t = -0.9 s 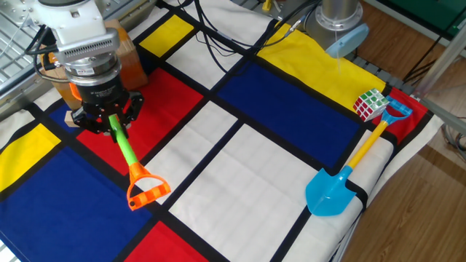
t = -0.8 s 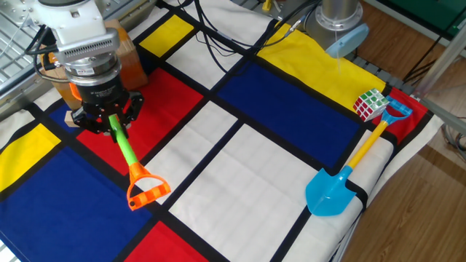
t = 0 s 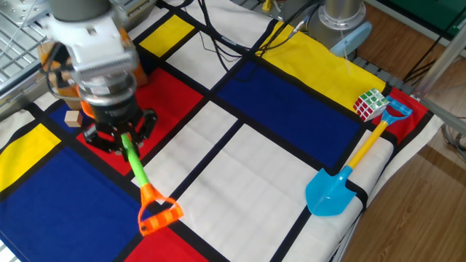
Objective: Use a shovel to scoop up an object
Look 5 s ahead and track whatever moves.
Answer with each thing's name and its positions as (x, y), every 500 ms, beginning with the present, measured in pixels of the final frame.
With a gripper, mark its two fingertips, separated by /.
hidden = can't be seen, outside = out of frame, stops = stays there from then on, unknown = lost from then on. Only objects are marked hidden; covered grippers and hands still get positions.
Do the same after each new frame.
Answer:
orange toy shovel with green shaft: (130, 151) (140, 157) (142, 162) (141, 164) (140, 166) (139, 172) (140, 171) (146, 166) (148, 170) stops
gripper: (138, 153)/(129, 156) (146, 158)/(137, 162) (148, 164)/(139, 167) (146, 164)/(137, 168) (144, 165)/(135, 168) (144, 173)/(135, 176) (145, 171)/(137, 174) (150, 165)/(142, 168) (160, 170)/(143, 178) (166, 170)/(140, 182) (168, 170)/(142, 180)

